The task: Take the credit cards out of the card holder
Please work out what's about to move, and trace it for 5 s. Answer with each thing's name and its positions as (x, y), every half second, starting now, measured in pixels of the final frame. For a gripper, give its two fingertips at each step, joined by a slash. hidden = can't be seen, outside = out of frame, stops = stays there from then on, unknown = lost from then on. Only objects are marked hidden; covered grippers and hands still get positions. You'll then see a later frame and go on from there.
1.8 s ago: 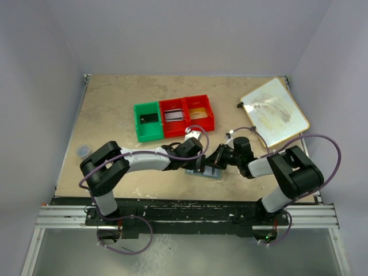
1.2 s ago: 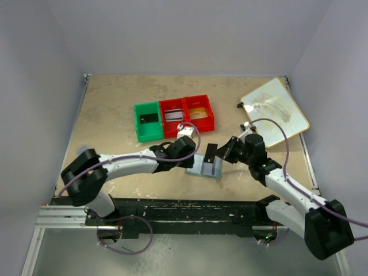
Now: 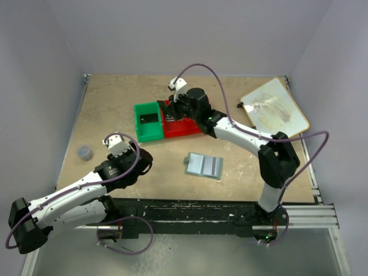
pale green card holder: (204, 166) (204, 166) (204, 166) (204, 166) (204, 166) (204, 166) (204, 166) (204, 166) (204, 166) (196, 182) (190, 181)
black credit card: (163, 108) hidden hidden hidden hidden hidden hidden (151, 120) stops
left gripper: (149, 167)/(152, 159) (138, 164)/(141, 156) (127, 161)/(130, 152) (120, 159)/(123, 150) (119, 159)/(122, 150) (120, 158)/(125, 150) (138, 160)/(139, 148) (168, 165)/(163, 145) (189, 177)/(186, 155) (188, 176)/(187, 163) (193, 169)/(196, 163)
right gripper: (168, 108)/(168, 110) (158, 112)/(159, 115) (148, 117)/(150, 120) (142, 121)/(144, 123) (143, 123)/(144, 125) (141, 121)/(144, 125) (168, 129)/(170, 134) (216, 145)/(217, 150) (216, 148)/(217, 152) (204, 171)/(205, 175) (199, 181)/(200, 185)

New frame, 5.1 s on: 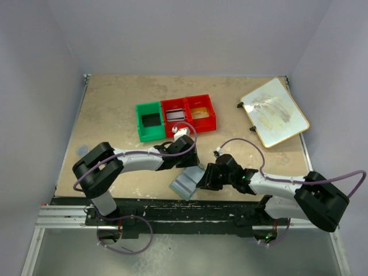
pale green card holder: (189, 181) (195, 173) stops
left gripper: (195, 167)/(199, 163) (203, 158)/(210, 156) (178, 148)/(179, 139) (170, 158)/(172, 150) (173, 160)/(175, 152) (177, 163)/(181, 156) (182, 165)/(186, 160) (186, 168)/(191, 163) stops
right gripper: (198, 183)/(198, 187) (200, 179)/(203, 183) (189, 165)/(194, 169) (187, 168)/(194, 171) (188, 167)/(194, 171) (190, 168)/(196, 171) (192, 168)/(197, 172) (194, 169)/(199, 172) stops

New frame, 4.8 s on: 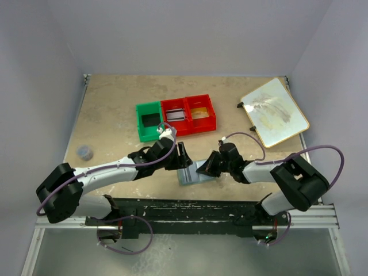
left gripper: (187, 168)/(192, 163) (187, 169)/(193, 165) (188, 171)/(194, 166) (188, 171)/(194, 167) (190, 172)/(197, 167) (199, 171)/(206, 167) (198, 165)/(205, 160) (190, 165)/(195, 160) (183, 175)/(185, 171) stops
right gripper: (196, 170)/(199, 172) (195, 170)/(198, 172) (195, 170)/(198, 172) (195, 170)/(198, 172) (197, 169)/(200, 172) (207, 168)/(212, 172) (212, 166)/(217, 171) (207, 166)/(211, 170) (196, 169)/(200, 172) stops

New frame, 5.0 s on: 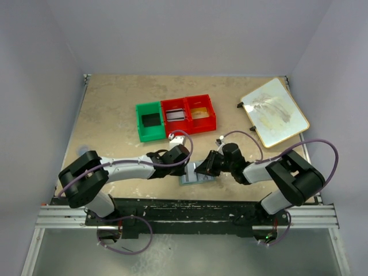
pale green card holder: (197, 172) (197, 172) (197, 172) (197, 172) (199, 172) (202, 172) (205, 174) stops
left gripper: (185, 175)/(186, 172) (185, 175)/(187, 172) (186, 175)/(187, 172) (186, 175)/(188, 172) (187, 176)/(188, 173) (186, 177)/(188, 174) (190, 176)/(192, 173) (199, 172)/(201, 169) (198, 175)/(200, 173) stops
right gripper: (194, 170)/(197, 172) (195, 170)/(197, 172) (196, 170)/(199, 172) (195, 170)/(199, 173) (197, 169)/(200, 172) (201, 170)/(204, 172) (205, 172)/(207, 174) stops

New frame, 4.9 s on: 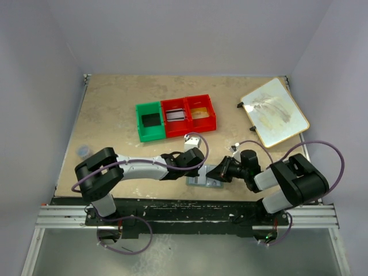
left gripper: (197, 177)/(199, 174) (196, 177)/(198, 174) (194, 178)/(196, 176) (193, 180)/(195, 178) (173, 168)/(176, 162) (177, 153)/(181, 147) (177, 157)/(180, 154) (197, 176)/(199, 174) stops
right gripper: (206, 174)/(208, 177) (205, 173)/(207, 175) (208, 174)/(210, 176) (212, 174)/(214, 177) (211, 170)/(213, 173) (207, 163)/(211, 165) (209, 171)/(213, 174) (209, 176)/(213, 179) (209, 176)/(212, 179) stops

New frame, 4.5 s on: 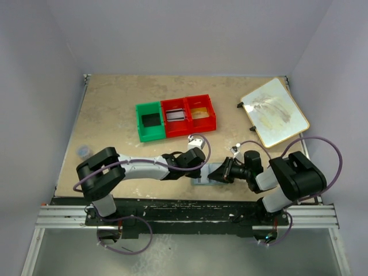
pale green card holder: (209, 174) (207, 174) (206, 174) (205, 174) (204, 174) (203, 174) (202, 172) (204, 178) (203, 170) (203, 166) (205, 166)
right gripper: (208, 175)/(211, 178) (207, 174)/(211, 177) (207, 173)/(211, 176) (207, 171)/(210, 175) (202, 176)/(206, 179) (202, 175)/(205, 178) (201, 173)/(204, 176) (199, 175)/(202, 179) (203, 169)/(206, 174) (205, 166)/(208, 172) (207, 165)/(209, 171)

